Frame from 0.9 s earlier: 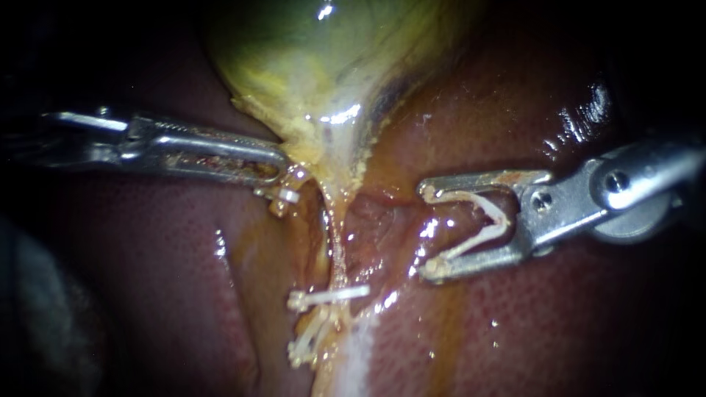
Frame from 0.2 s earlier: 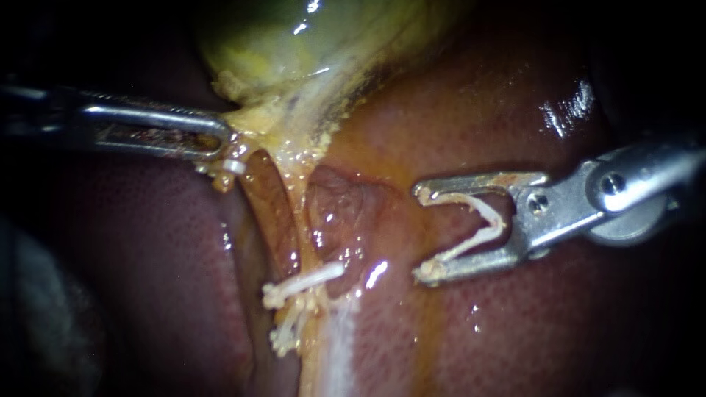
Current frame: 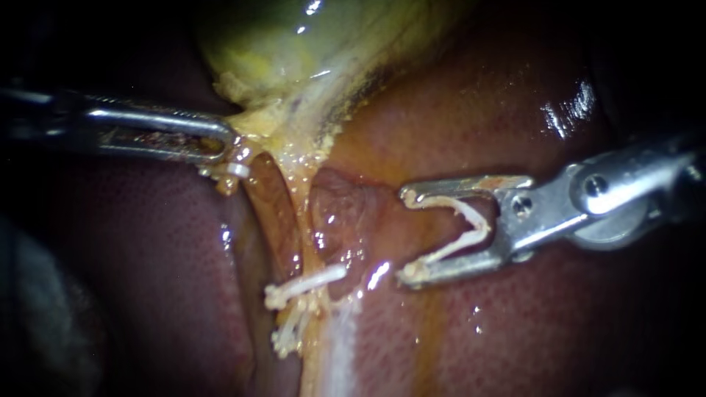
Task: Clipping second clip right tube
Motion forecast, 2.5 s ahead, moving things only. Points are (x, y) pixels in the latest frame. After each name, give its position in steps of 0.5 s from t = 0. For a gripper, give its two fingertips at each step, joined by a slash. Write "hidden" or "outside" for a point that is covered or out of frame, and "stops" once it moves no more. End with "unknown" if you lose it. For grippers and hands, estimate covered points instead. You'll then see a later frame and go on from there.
white surgical clip: (447, 233) (378, 246) (329, 262) (312, 280) (298, 302) (291, 299)
right gripper: (402, 193)/(400, 281) (343, 214)/(329, 287) (299, 234)/(279, 297) (277, 254)/(263, 316) (257, 275)/(248, 340) (244, 287)/(238, 320)

